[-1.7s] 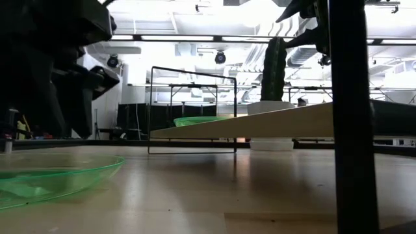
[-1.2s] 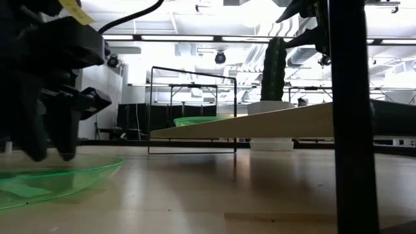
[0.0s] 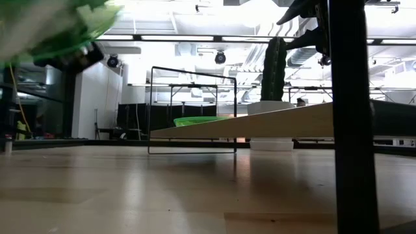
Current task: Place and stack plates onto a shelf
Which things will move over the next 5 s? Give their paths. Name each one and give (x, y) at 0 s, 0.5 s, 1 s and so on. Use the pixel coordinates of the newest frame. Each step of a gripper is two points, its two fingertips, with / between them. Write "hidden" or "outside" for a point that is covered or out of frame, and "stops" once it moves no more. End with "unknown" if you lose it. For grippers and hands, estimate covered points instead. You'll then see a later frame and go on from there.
translucent green plate: (39, 27) (226, 49) (312, 70) (318, 79) (322, 105) stops
robot's left gripper: (76, 50)/(76, 49) (207, 37)/(207, 37) (257, 70)/(257, 70) (255, 72)/(255, 72) (252, 75)/(257, 69) (228, 10)/outside outside outside outside stops
robot's right gripper: (277, 32)/(284, 54) (277, 35)/(284, 56) (279, 37)/(286, 58) (279, 39)/(287, 59) (280, 38)/(287, 59) (280, 38)/(287, 59) (305, 64)/(317, 81) (389, 104)/(411, 111) outside outside outside

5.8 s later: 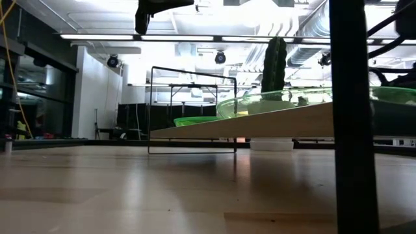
translucent green plate: hidden hidden (406, 159) (406, 159) (406, 159) (406, 159) (406, 159) (407, 159) (407, 158) (385, 152) (362, 153)
robot's left gripper: (194, 0)/outside (194, 0)/outside (194, 0)/outside (194, 0)/outside (195, 4)/outside (195, 7)/outside stops
robot's right gripper: outside (398, 171)/(398, 171) (354, 163)/(354, 163) (346, 128)/(346, 128) outside outside outside outside outside outside (390, 136)/(390, 136)

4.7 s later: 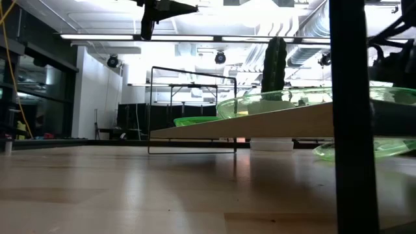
translucent green plate: (322, 105) (322, 105) (322, 105) (322, 105) (322, 105) (322, 105) (322, 105) (322, 105) (315, 105) (282, 105) (233, 105)
translucent green plate: (368, 148) (358, 157) (358, 157) (347, 157) (275, 158) (231, 158) stops
wooden shelf with black metal frame: (292, 122) (292, 122) (292, 122) (292, 122) (292, 122) (292, 122) (292, 122) (292, 122) (290, 122) (275, 122) (242, 122)
robot's left gripper: (198, 8)/outside (198, 8)/outside (198, 8)/outside (197, 8)/outside (197, 8)/outside (197, 9)/outside (180, 18)/(180, 3) (122, 79)/(122, 79) (100, 140)/(100, 140) (110, 89)/(110, 89) (122, 42)/(122, 42)
robot's right gripper: (407, 147)/(407, 147) (379, 126)/(379, 126) (382, 135)/(388, 137) (371, 154)/(392, 164) (356, 161)/(373, 175) (356, 161)/(372, 175) (353, 136)/(362, 149) (412, 122)/(412, 123) outside outside outside

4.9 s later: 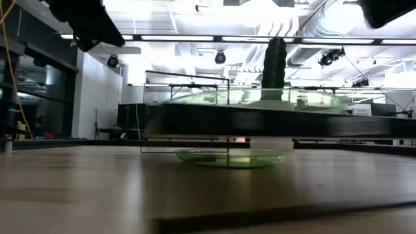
translucent green plate: (255, 104) (208, 105) stops
translucent green plate: (231, 158) (231, 158) (231, 158) (231, 158) (231, 158) (231, 158) (255, 158) (290, 158) (300, 158) stops
wooden shelf with black metal frame: (263, 122) (216, 122) stops
robot's left gripper: (124, 45)/(124, 45) (119, 39)/(119, 39) (119, 39)/(119, 39) (122, 39)/(122, 39) (125, 39)/(125, 39) (126, 39)/(126, 39) (126, 39)/(126, 39) stops
robot's right gripper: outside (274, 64)/(274, 64) (306, 111)/(306, 111) (290, 140)/(290, 140) (275, 148)/(275, 148) (267, 160)/(267, 160) (281, 171)/(281, 171) (345, 157)/(345, 157) (356, 133)/(356, 133) (328, 130)/(329, 133) (314, 146)/(328, 160)

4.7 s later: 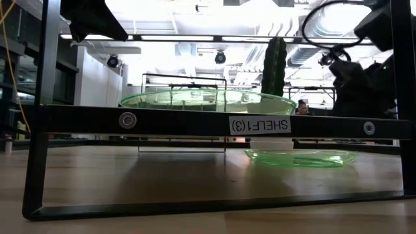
translucent green plate: (208, 105) (208, 105) (208, 105) (208, 105) (208, 105) (208, 105) (208, 105) (208, 105) (204, 104) (184, 103) (163, 101)
translucent green plate: (301, 158) (301, 158) (297, 159) (312, 158) (328, 158) (333, 158) (333, 158) (333, 158) (331, 154) (321, 133) (312, 112)
wooden shelf with black metal frame: (216, 122) (216, 122) (216, 122) (216, 122) (216, 122) (216, 122) (216, 122) (216, 122) (213, 122) (197, 122) (181, 122)
robot's left gripper: (128, 39)/(128, 39) (130, 36)/(130, 36) (131, 36)/(131, 36) (130, 36)/(130, 36) (130, 36)/(130, 36) (133, 38)/(133, 38) (136, 37)/(136, 37) stops
robot's right gripper: (323, 137)/(331, 146) (308, 153)/(323, 168) (296, 162)/(310, 175) (315, 174)/(315, 174) (343, 145)/(343, 145) (348, 125)/(348, 125) (336, 146)/(347, 160) (326, 152)/(338, 166) (319, 162)/(331, 173) (331, 174)/(332, 175) (329, 135)/(329, 135)

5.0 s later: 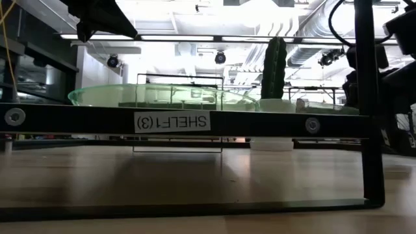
translucent green plate: (163, 101) (163, 101) (163, 101) (163, 101) (163, 101) (153, 98) (140, 94) (140, 94) (145, 97) (174, 107) (194, 111)
translucent green plate: (312, 112) (290, 79) (213, 68) (176, 82) (176, 86) (158, 86) (139, 91) (139, 91) (143, 89) (170, 94) (194, 109)
robot's right gripper: (329, 135)/(329, 135) (313, 92)/(313, 92) (245, 78)/(245, 78) (220, 96)/(220, 96) (214, 82)/(214, 82) (208, 67)/(219, 89) (222, 66)/(231, 93) (221, 61)/(221, 69) (204, 95)/(204, 96) (224, 139)/(224, 139) (229, 114)/(229, 114)

